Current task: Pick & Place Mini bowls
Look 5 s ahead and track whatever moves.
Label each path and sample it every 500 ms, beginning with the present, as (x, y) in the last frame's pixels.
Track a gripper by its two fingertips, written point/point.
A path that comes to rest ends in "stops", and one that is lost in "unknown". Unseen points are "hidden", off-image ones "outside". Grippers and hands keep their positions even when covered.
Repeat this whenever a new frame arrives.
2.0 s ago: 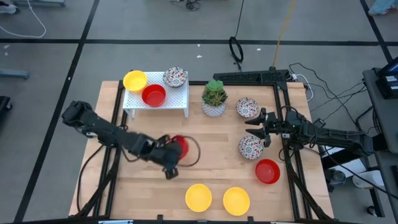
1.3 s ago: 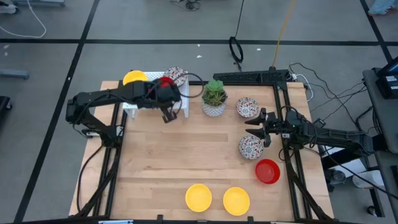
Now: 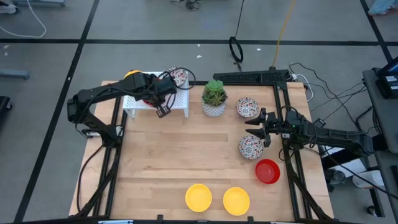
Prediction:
patterned mini bowl: (248, 107) (248, 107) (248, 107) (248, 107) (248, 107) (248, 107) (248, 107) (248, 107) (247, 108) (238, 116) (228, 125)
robot's left gripper: (159, 99)/(160, 100) (158, 101)/(158, 102) (158, 97)/(161, 102) (171, 101)/(176, 106) (190, 119)/(192, 125) (190, 129)/(192, 135) stops
robot's right gripper: (245, 129)/(245, 123) (245, 130)/(245, 123) (245, 129)/(245, 123) (245, 129)/(245, 123) (246, 128)/(245, 122) (241, 125)/(241, 120) (243, 120)/(247, 115) (242, 116)/(246, 110) (243, 118)/(245, 113) (238, 120)/(238, 120) (224, 139)/(224, 138)

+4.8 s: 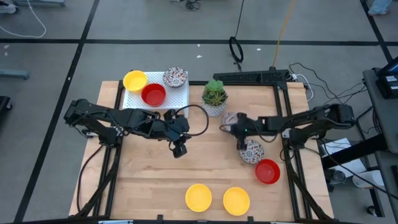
patterned mini bowl: (232, 122) (222, 128) (212, 135) (207, 139) (208, 139) (207, 135) (205, 127) (202, 119) hidden hidden hidden
robot's left gripper: (190, 131)/(191, 136) (190, 131)/(191, 137) (189, 133)/(191, 139) (189, 133)/(190, 139) (199, 138)/(199, 147) (204, 143)/(203, 154) (203, 143)/(203, 148) (203, 142)/(203, 143) (191, 93)/(192, 94) (182, 77)/(182, 78) (179, 81)/(180, 82)
robot's right gripper: (229, 133)/(229, 133) (212, 148)/(212, 148) (208, 151)/(208, 150) (213, 151)/(212, 143) (234, 143)/(233, 135) (242, 142)/(242, 135) stops

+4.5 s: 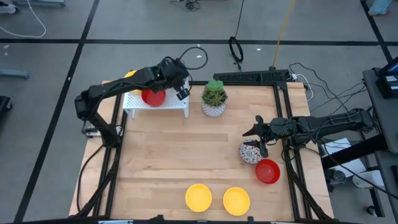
patterned mini bowl: (251, 151) (251, 151) (251, 151) (251, 151) (251, 151) (251, 151) (251, 151) (251, 150) (248, 145) (238, 140) (219, 137)
robot's left gripper: (182, 77)/(182, 78) (179, 81)/(180, 82) (180, 82)/(180, 83) (180, 82)/(181, 83) (178, 79)/(181, 84) (179, 80)/(184, 87) (190, 104)/(193, 112) (192, 114)/(194, 123) (192, 115)/(194, 123) (192, 115)/(194, 124) (188, 118)/(190, 127)
robot's right gripper: (244, 143)/(243, 136) (244, 143)/(243, 136) (244, 143)/(243, 136) (244, 143)/(243, 136) (244, 143)/(243, 136) (244, 144)/(243, 137) (247, 164)/(246, 158) (247, 164)/(247, 158) (250, 157)/(250, 153) (239, 156)/(239, 156) (217, 148)/(217, 148)

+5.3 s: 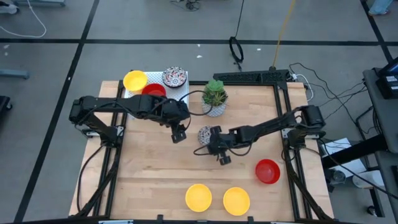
patterned mini bowl: (209, 136) (209, 137) (209, 137) (210, 138) (208, 136) (205, 129) (193, 104) (175, 68) hidden hidden hidden
robot's left gripper: (183, 120)/(185, 128) (182, 120)/(185, 128) (190, 125)/(191, 134) (202, 142)/(199, 150) (203, 142)/(200, 148) (201, 144)/(201, 144) (196, 111)/(196, 111) (181, 81)/(181, 81) (177, 81)/(177, 82) stops
robot's right gripper: (211, 148)/(211, 148) (211, 150)/(210, 145) (227, 149)/(226, 141) (243, 152)/(241, 145) stops

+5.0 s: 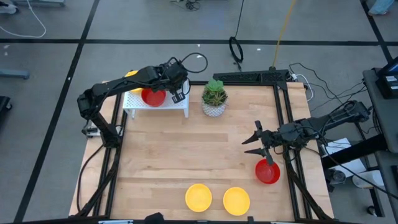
red mini bowl: (267, 171) (267, 171) (267, 171) (267, 171) (267, 171) (268, 169) (265, 163) (247, 151) (220, 139) (207, 139) (202, 143)
robot's left gripper: (177, 82)/(177, 84) (175, 79)/(178, 85) (179, 72)/(184, 81) (188, 87)/(193, 97) (191, 95)/(195, 105) (191, 97)/(195, 107) (191, 97)/(195, 107) (192, 100)/(196, 110) (179, 105)/(183, 114) (175, 108)/(180, 117) (175, 108)/(179, 118)
robot's right gripper: (245, 152)/(243, 144) (245, 152)/(243, 144) (244, 151)/(242, 144) (246, 152)/(246, 145) (257, 177)/(258, 171) (258, 181)/(260, 176) (261, 174)/(261, 174) (246, 163)/(246, 163) (220, 148)/(220, 148) (203, 153)/(203, 153) (204, 155)/(204, 151)

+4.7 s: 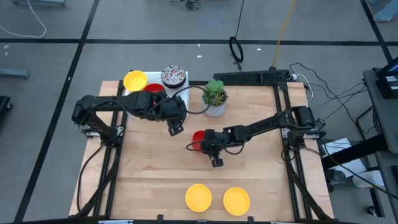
red mini bowl: (203, 142) (202, 143) (202, 143) (202, 143) (202, 143) (198, 140) (191, 120) (173, 102) (153, 90) stops
robot's left gripper: (175, 108)/(179, 117) (175, 108)/(179, 118) (185, 122)/(187, 132) (198, 144)/(197, 155) (198, 146)/(197, 156) (196, 150)/(196, 152) (199, 143)/(199, 143) (171, 105)/(171, 105) (158, 99)/(159, 100) stops
robot's right gripper: (204, 153)/(204, 153) (205, 155)/(204, 148) (228, 153)/(226, 145) (239, 154)/(237, 147) stops

